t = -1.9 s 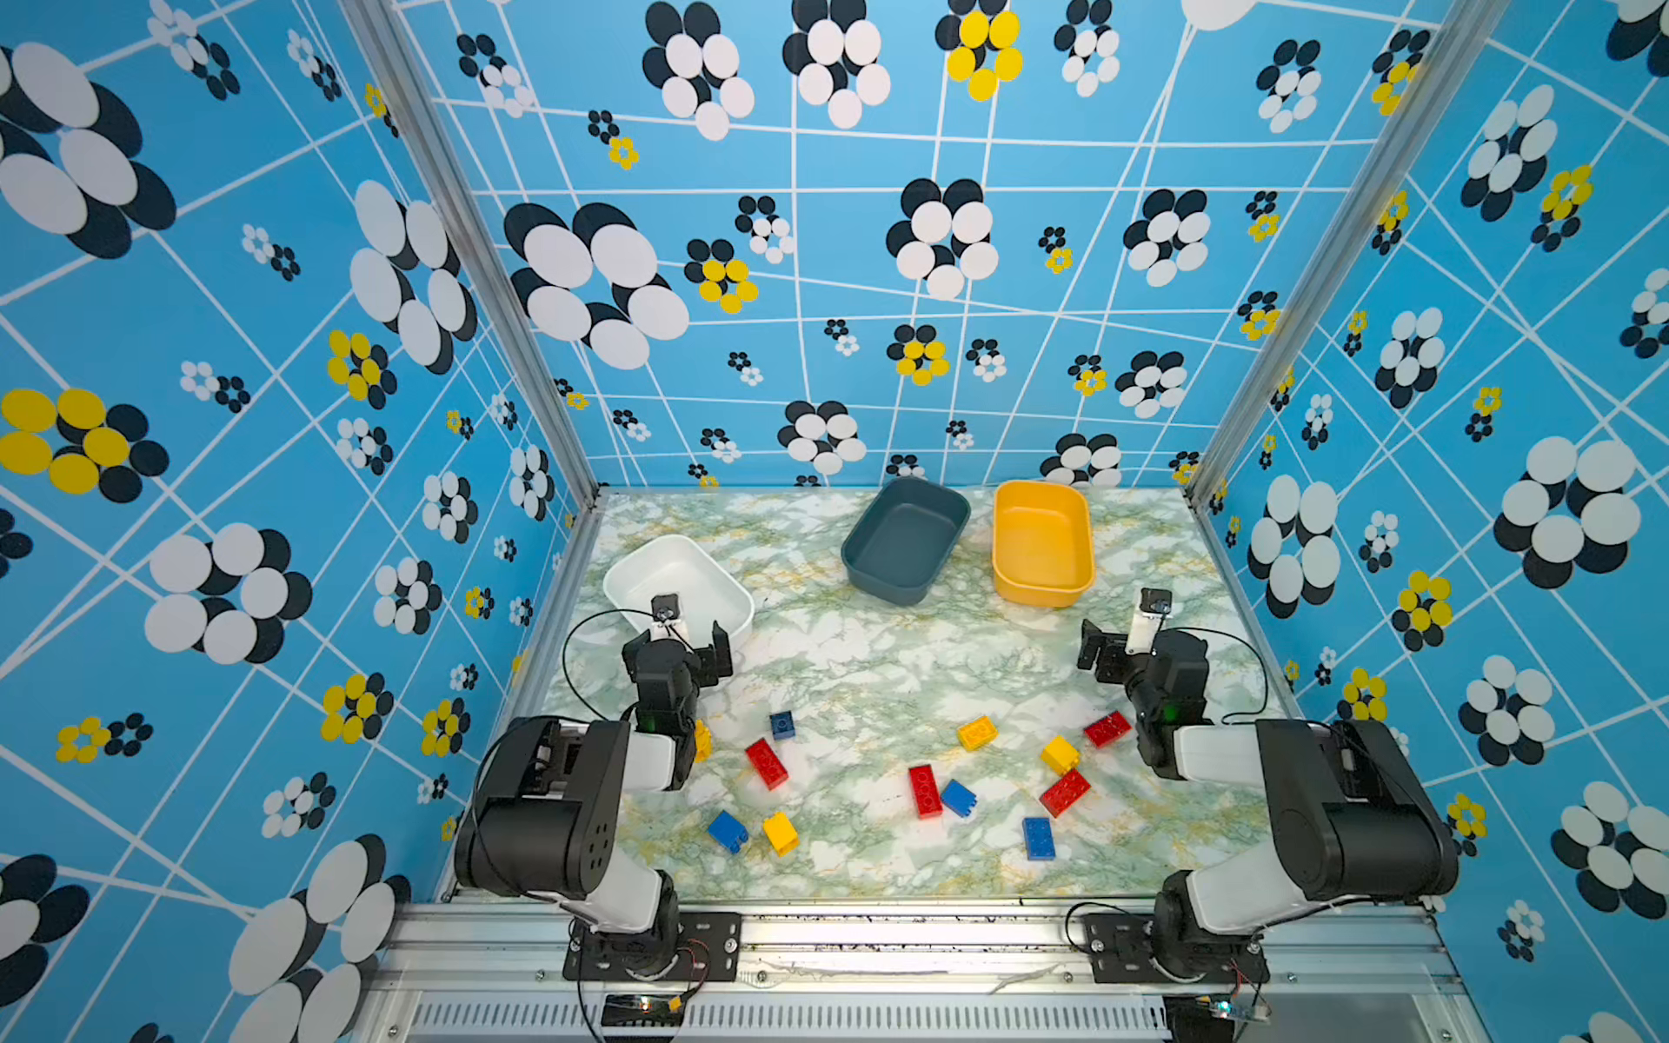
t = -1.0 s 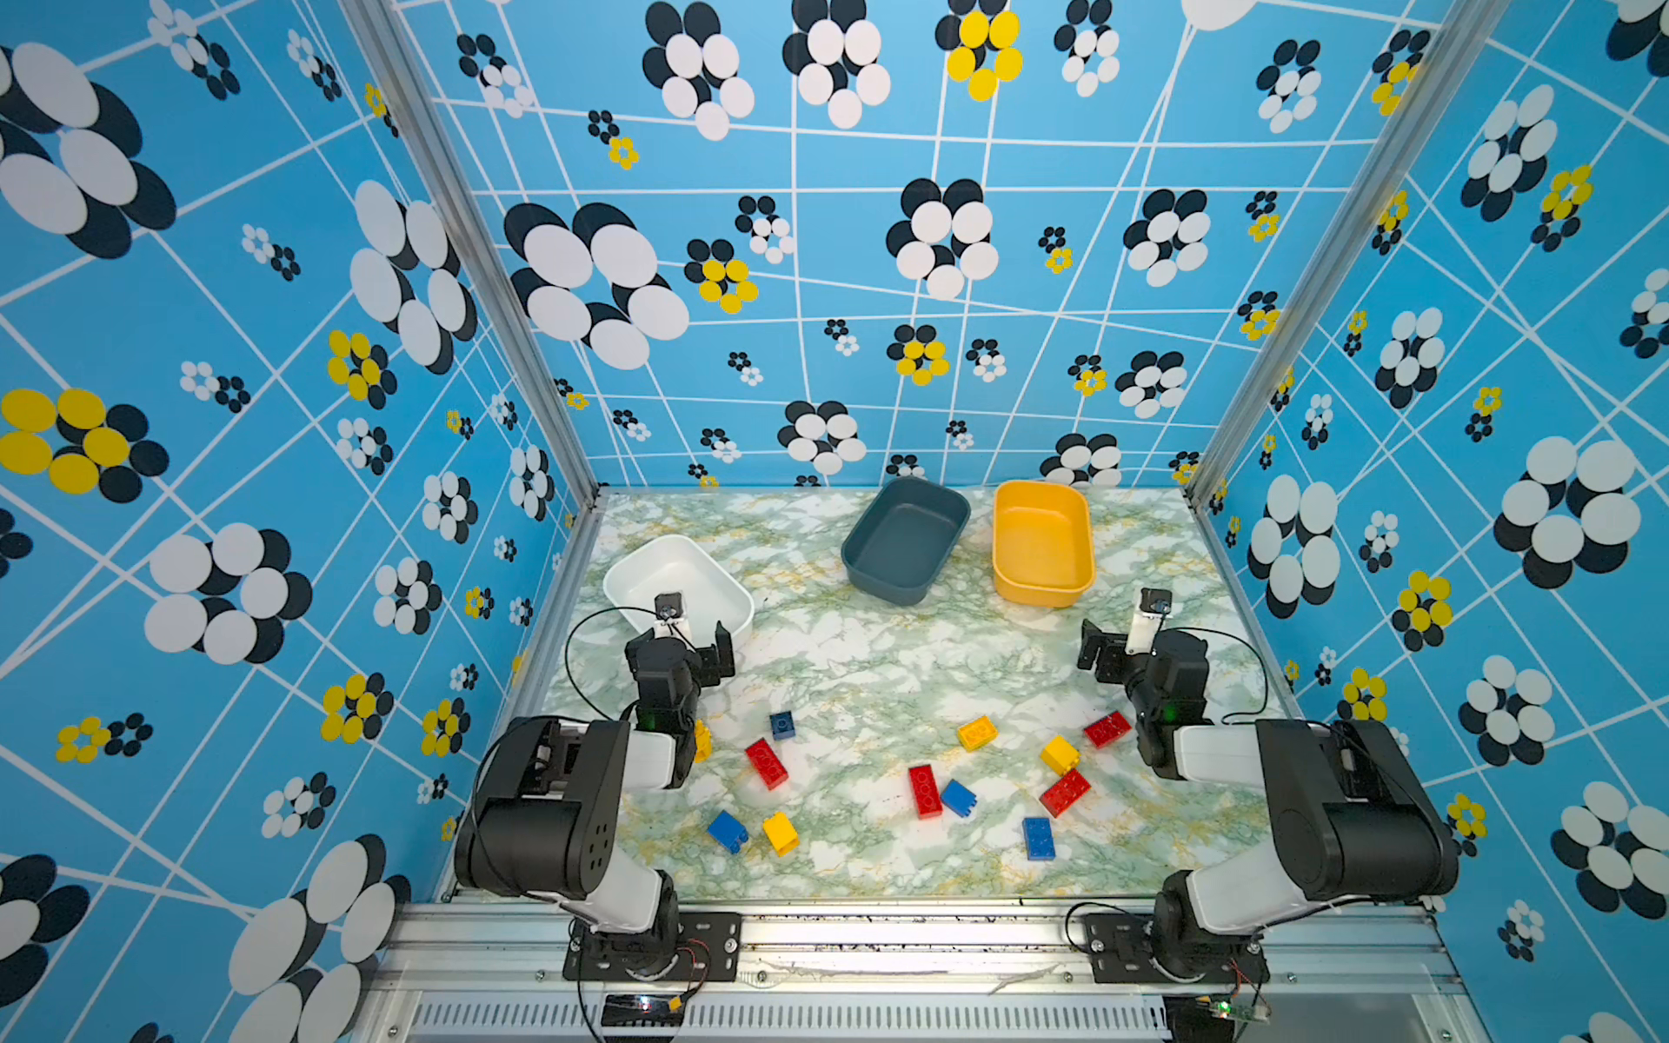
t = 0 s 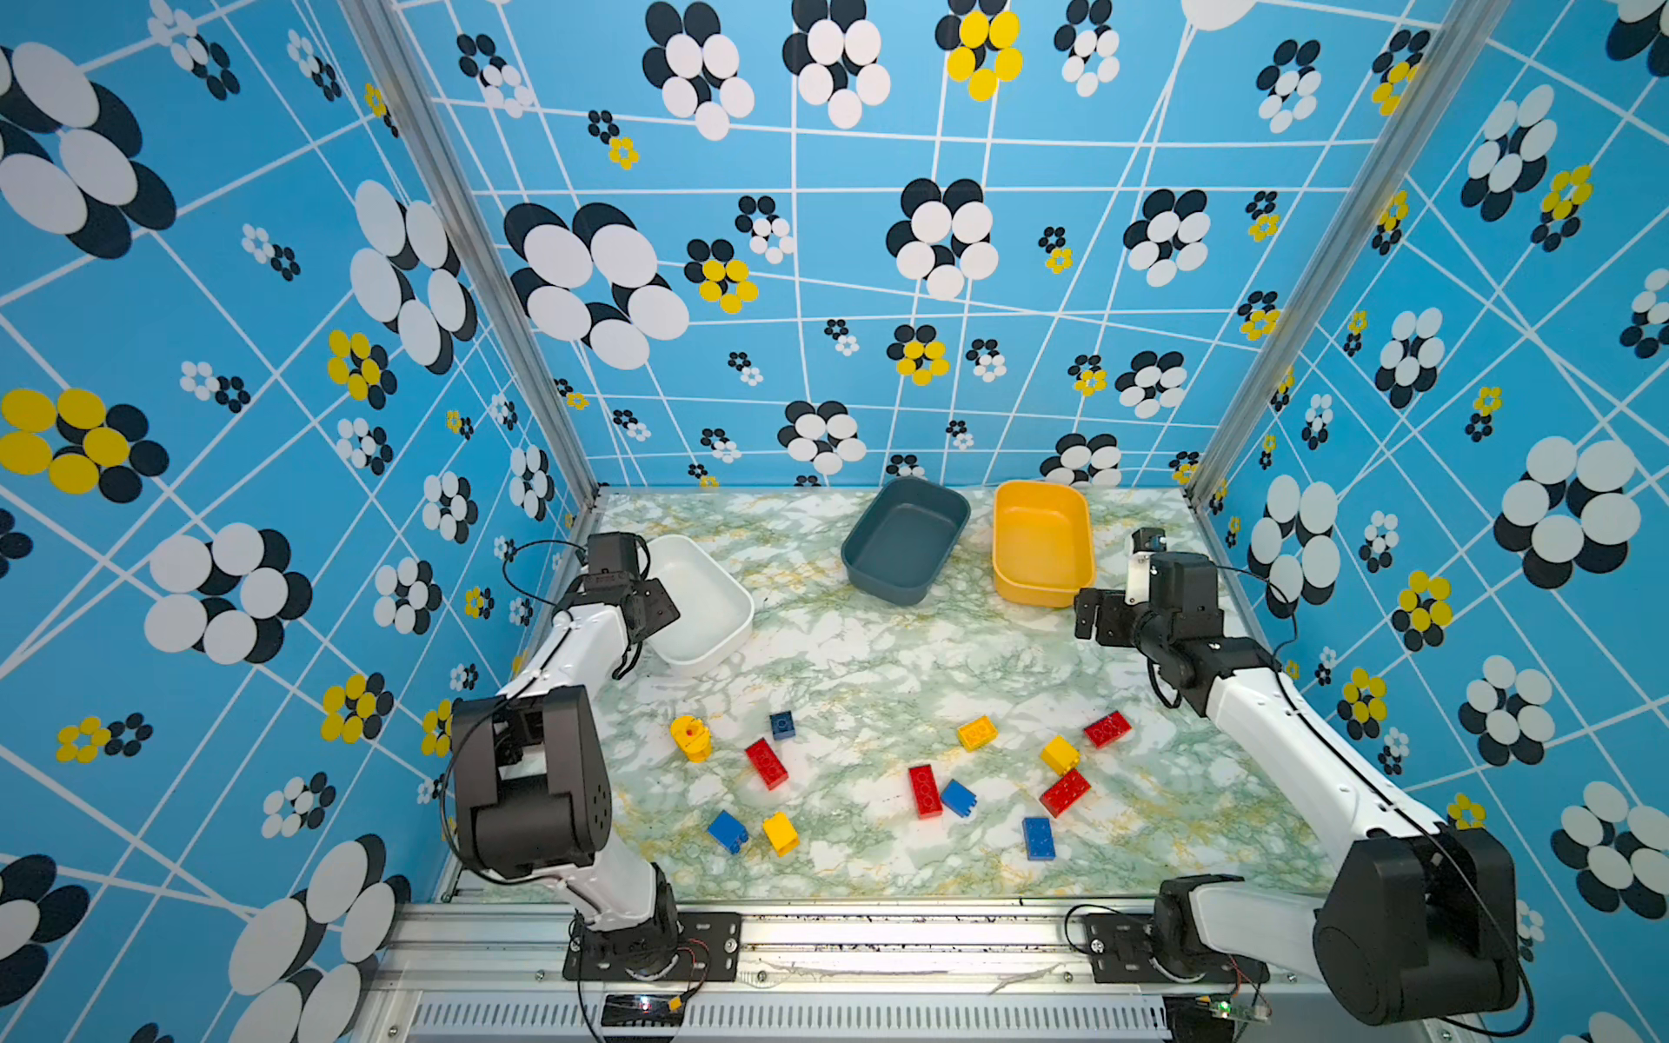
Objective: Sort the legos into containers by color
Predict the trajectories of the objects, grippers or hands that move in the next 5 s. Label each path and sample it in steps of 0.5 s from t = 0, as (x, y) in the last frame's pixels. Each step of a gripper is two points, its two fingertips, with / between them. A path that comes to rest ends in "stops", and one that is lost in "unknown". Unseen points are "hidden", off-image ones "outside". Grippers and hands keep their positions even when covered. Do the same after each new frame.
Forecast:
white container: (678, 600) (678, 600) (725, 605) (773, 622) (793, 634) stops
dark teal container: (905, 540) (905, 540) (905, 540) (905, 540) (905, 540) (905, 540) (904, 542) (900, 549) (908, 575) (908, 615) (905, 625)
robot's left gripper: (618, 632)/(660, 607) (642, 642)/(664, 627) (672, 635)/(676, 634) (738, 638)/(742, 637) (747, 653)/(751, 652) (732, 638)/(767, 633) (712, 638)/(755, 626) (710, 643)/(754, 630) (713, 643)/(757, 629) (716, 647)/(759, 632) (723, 653)/(765, 638)
robot's right gripper: (1077, 600)/(1143, 604) (1067, 617)/(1133, 620) (1066, 616)/(1131, 621) (1052, 616)/(1115, 620) (1024, 608)/(1085, 609) (951, 560)/(1009, 561) (927, 536)/(970, 539) (941, 552)/(957, 552) (950, 566)/(954, 566) (955, 613)/(958, 613) (949, 621)/(953, 621)

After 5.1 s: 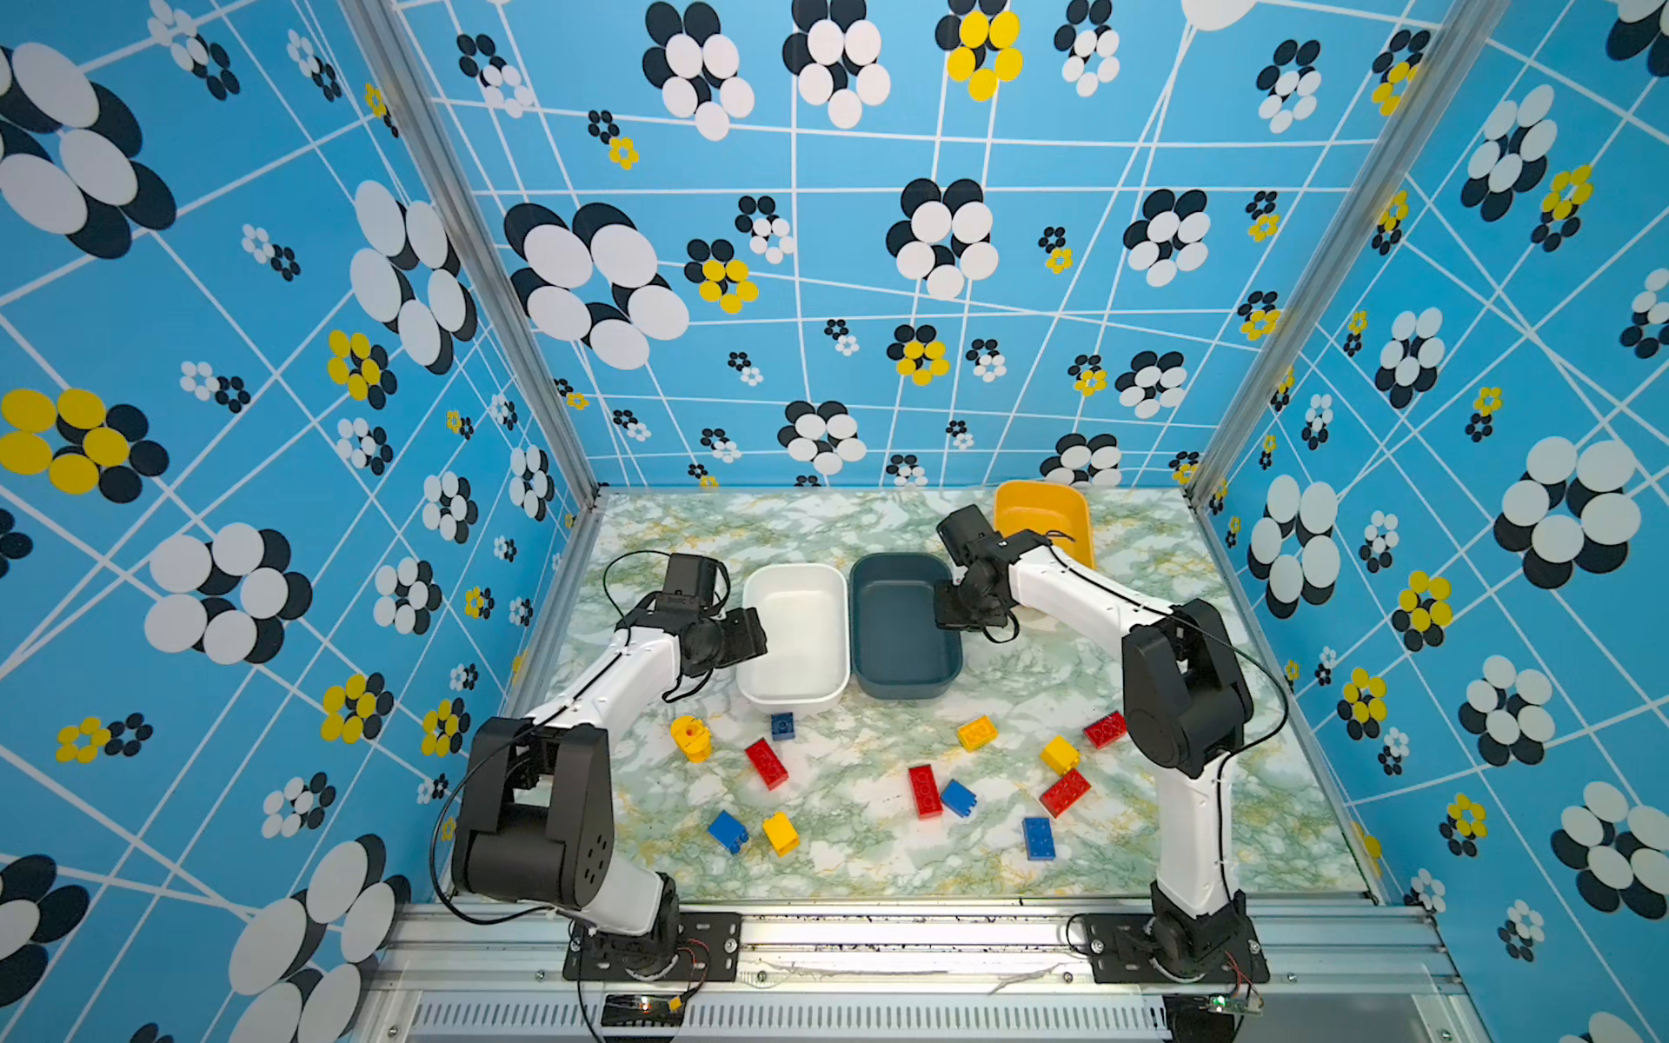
yellow container: (1043, 542) (1043, 542) (1043, 542) (1043, 542) (1037, 554) (1029, 587) (1017, 616) stops
robot's right gripper: (949, 622)/(953, 622) (947, 616)/(975, 618) (1058, 543)/(1097, 555) (1065, 542)/(1099, 551) (1075, 558)/(1080, 558) (1073, 592)/(1076, 592) (1061, 628)/(1064, 628) (1046, 632)/(1066, 632) (1051, 613)/(1090, 618) (1075, 653)/(1119, 673) (1095, 704)/(1138, 737)

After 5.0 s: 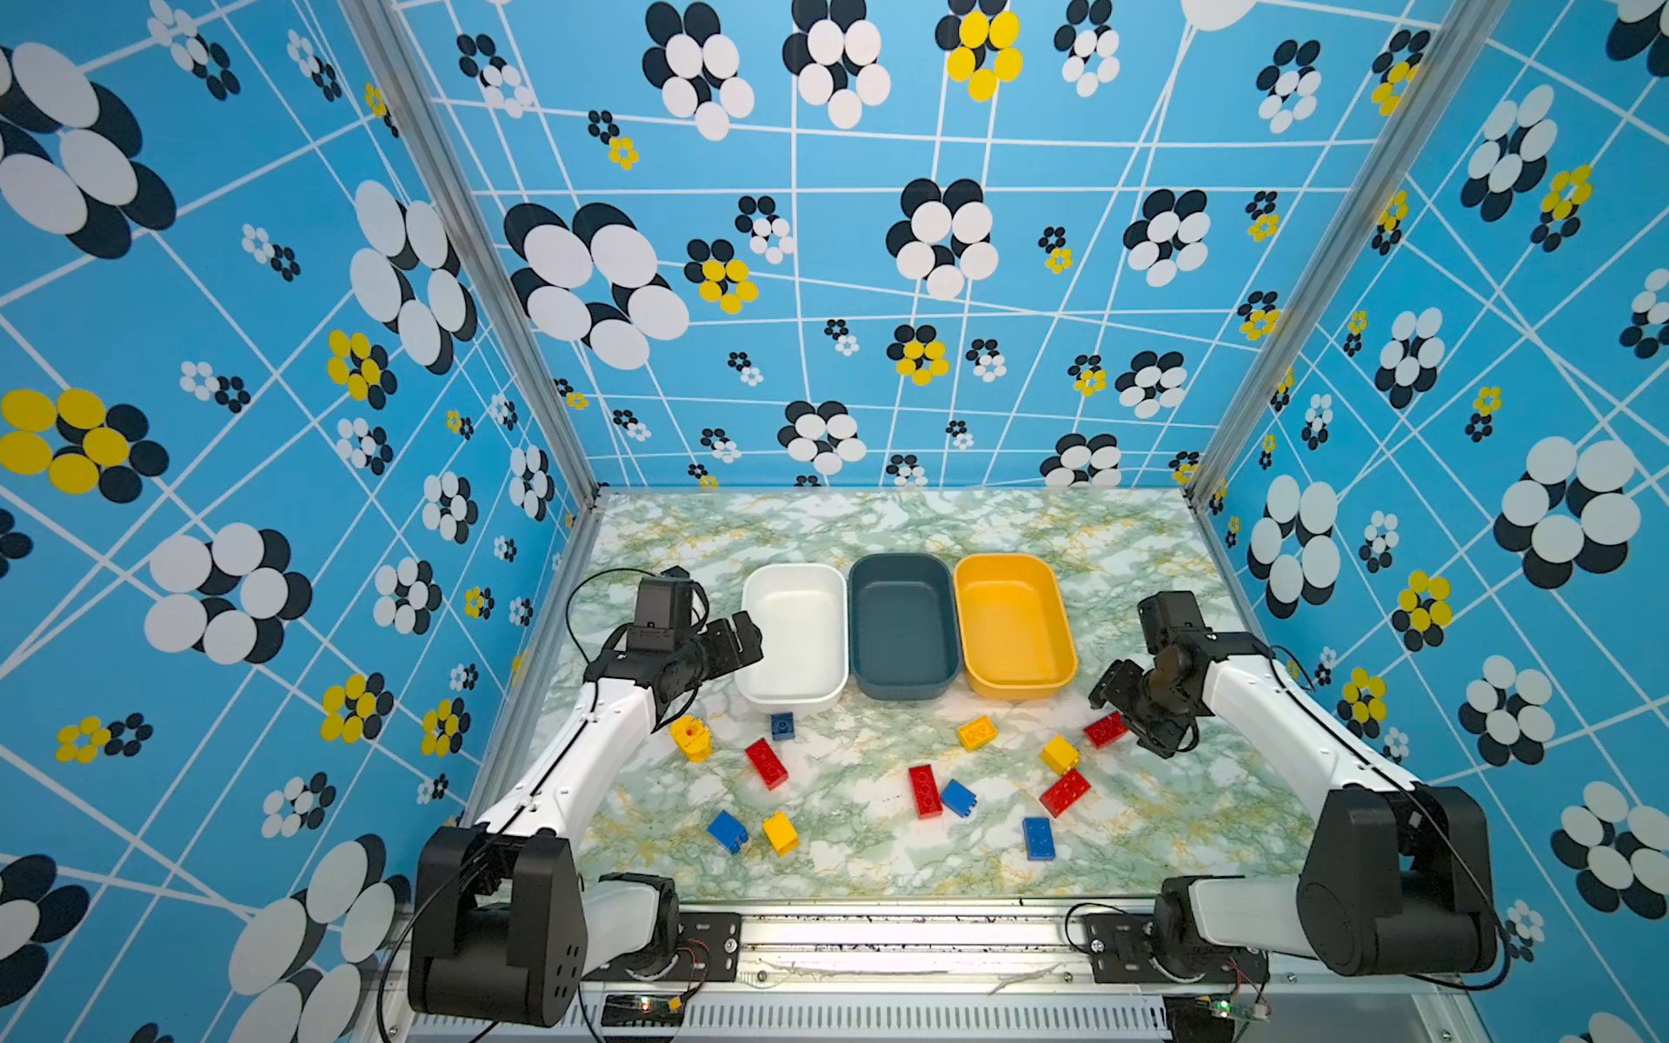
red lego brick: (1106, 730) (1106, 730) (1108, 732) (1111, 683) (1046, 636) (1015, 645) (995, 655) stops
robot's left gripper: (703, 658)/(760, 634) (702, 656)/(759, 633) (701, 657)/(758, 635) (697, 663)/(755, 640) (697, 678)/(754, 653) (695, 684)/(752, 658) (690, 692)/(748, 664) (670, 723)/(730, 689) (664, 744)/(720, 707) (671, 759)/(719, 728) (676, 754)/(715, 729)
robot's right gripper: (1095, 706)/(1138, 740) (1091, 713)/(1129, 747) (1098, 724)/(1114, 739) (1105, 677)/(1122, 691) (1031, 628)/(1049, 635) (1009, 619)/(1040, 627) (1008, 614)/(1048, 624) (1009, 629)/(1064, 645) (1015, 651)/(1073, 669) stops

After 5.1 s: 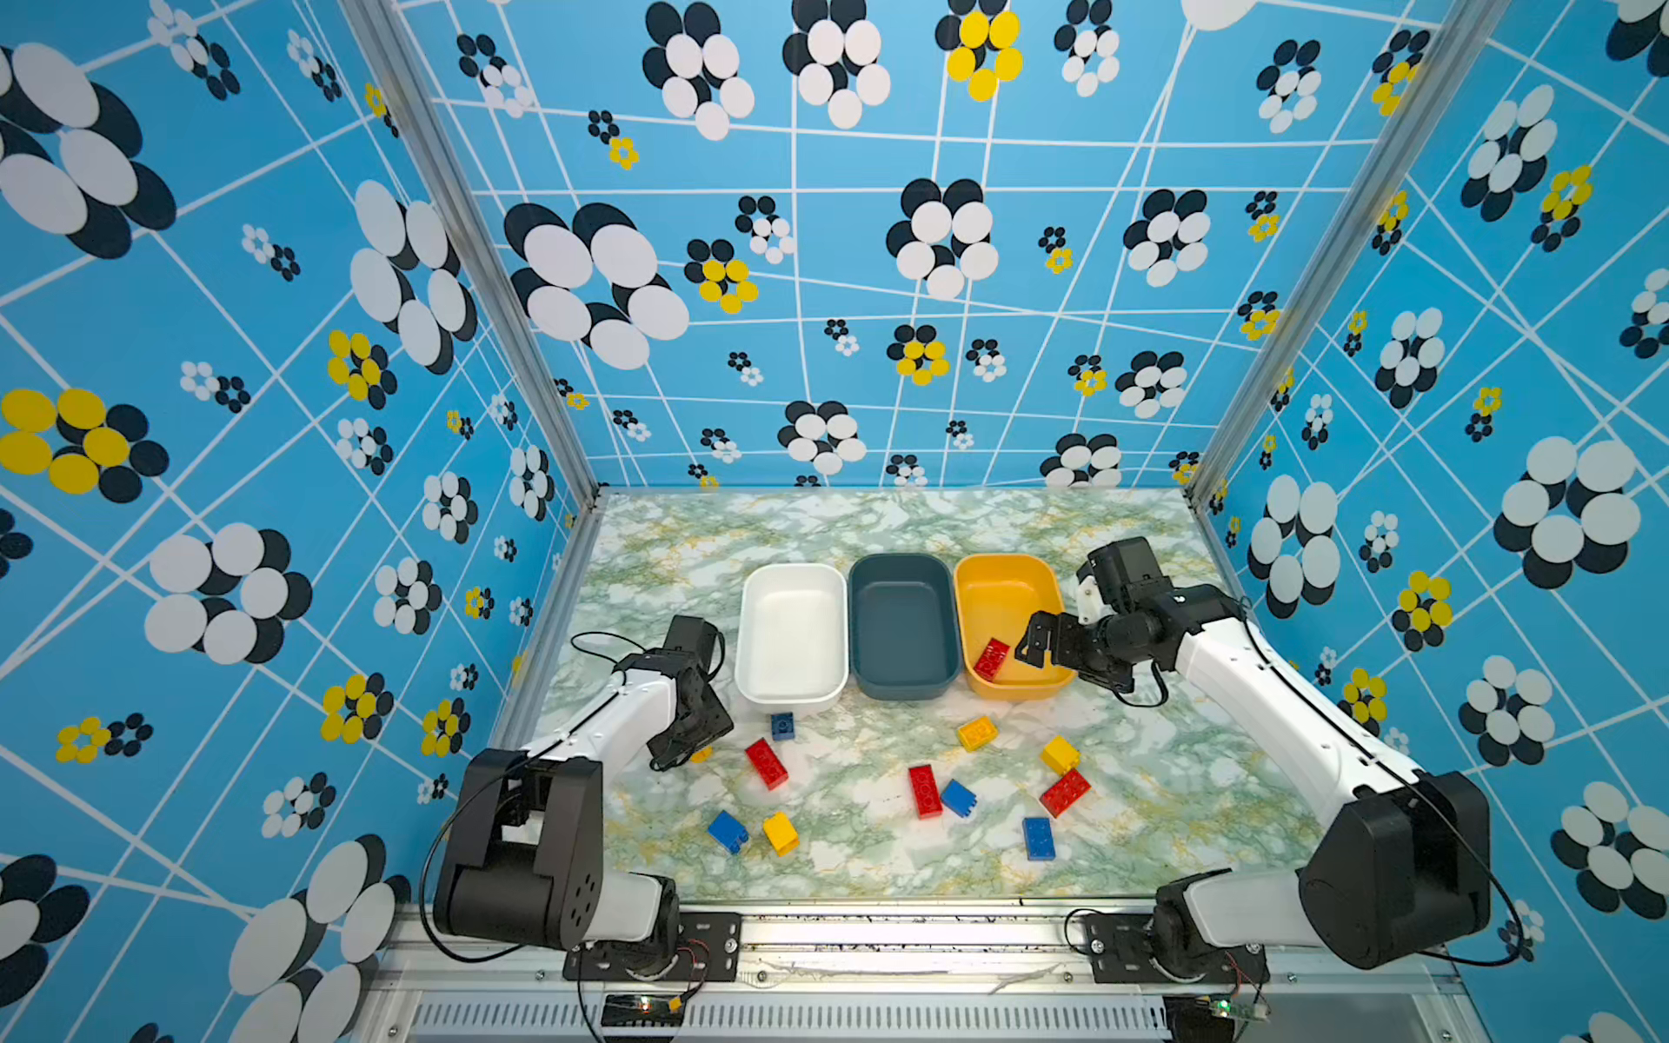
rounded yellow lego piece: (694, 743) (691, 741) hidden hidden hidden (775, 673) (775, 673) (775, 673) hidden hidden hidden
robot's left gripper: (676, 754)/(713, 731) (680, 747)/(706, 730) (669, 708)/(696, 690) (734, 630)/(763, 619) (778, 641)/(804, 634) (774, 643)/(818, 631) (780, 630)/(836, 618) (774, 659)/(832, 642) (766, 678)/(825, 659) stops
robot's right gripper: (1017, 654)/(1078, 673) (1018, 654)/(1078, 674) (1018, 654)/(1078, 674) (1021, 655)/(1081, 677) (1025, 660)/(1085, 684) (1028, 663)/(1088, 687) (1041, 712)/(1104, 743) (1051, 736)/(1109, 751) (1035, 746)/(1087, 748) (1031, 756)/(1080, 755) (1031, 763)/(1072, 760)

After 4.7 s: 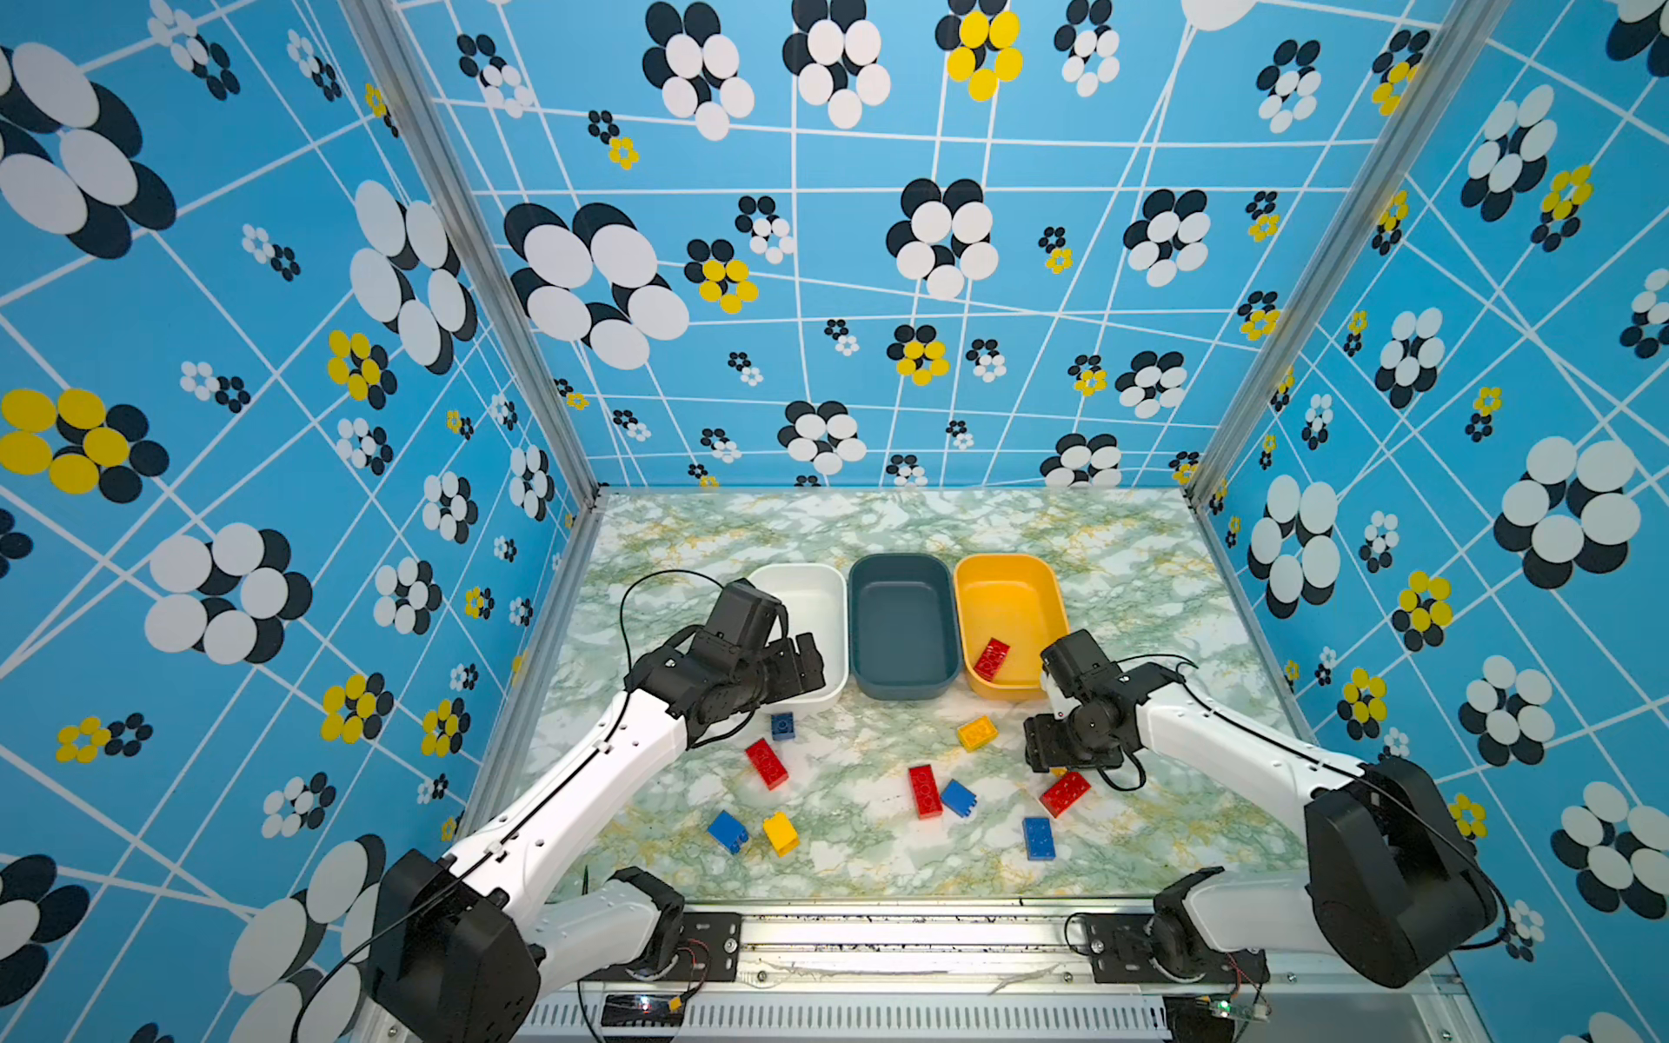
square yellow lego brick: (1059, 756) (1059, 756) (1057, 759) (1055, 762) (1051, 770) (1051, 780) (1061, 776) (985, 739) (871, 676) (814, 669) (814, 678)
red lego brick: (1064, 793) (1064, 793) (1064, 793) (1064, 793) (1075, 806) (1105, 841) (1124, 863) stops
robot's left gripper: (760, 682)/(822, 662) (758, 684)/(821, 664) (756, 690)/(820, 670) (754, 695)/(818, 674) (751, 698)/(814, 678) (747, 704)/(810, 684) (747, 707)/(810, 687) (730, 717)/(792, 694) (719, 730)/(783, 705) stops
robot's right gripper: (1028, 758)/(1074, 757) (1030, 761)/(1068, 758) (1029, 755)/(1073, 751) (1029, 754)/(1064, 750) (1030, 757)/(1059, 753) (1038, 756)/(1056, 754) (1050, 751)/(1069, 751) (980, 708)/(999, 708) (856, 647)/(874, 646) (792, 638)/(809, 637) (793, 656)/(826, 651)

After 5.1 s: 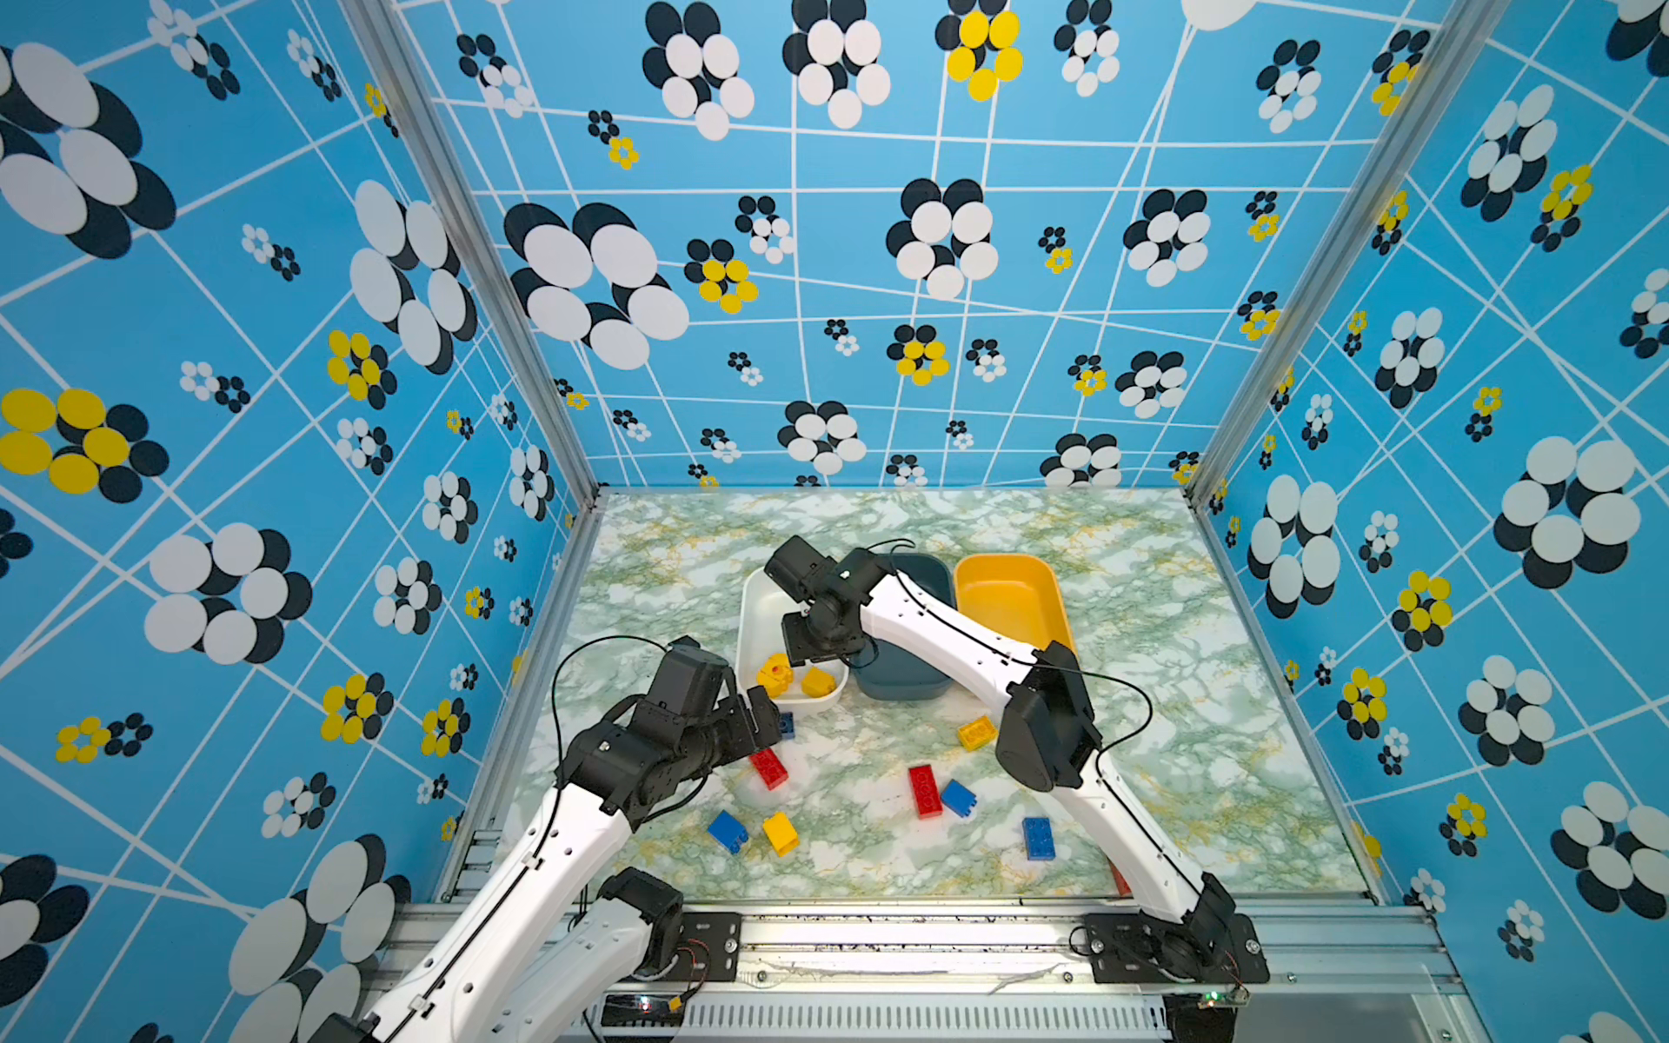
red lego brick: (923, 790) (923, 790) (923, 790) (923, 790) (923, 790) (923, 790) (927, 755) (961, 714) (1001, 673) (1020, 662) (1021, 664)
robot's right gripper: (794, 655)/(828, 649) (839, 660)/(889, 650) (900, 746)/(952, 735) (891, 776)/(939, 762) (899, 789)/(939, 777) (907, 788)/(928, 782) (904, 756)/(924, 750) (978, 668)/(1000, 667) (1012, 640)/(1033, 639) (1004, 644)/(1042, 642) (1023, 658)/(1073, 662)

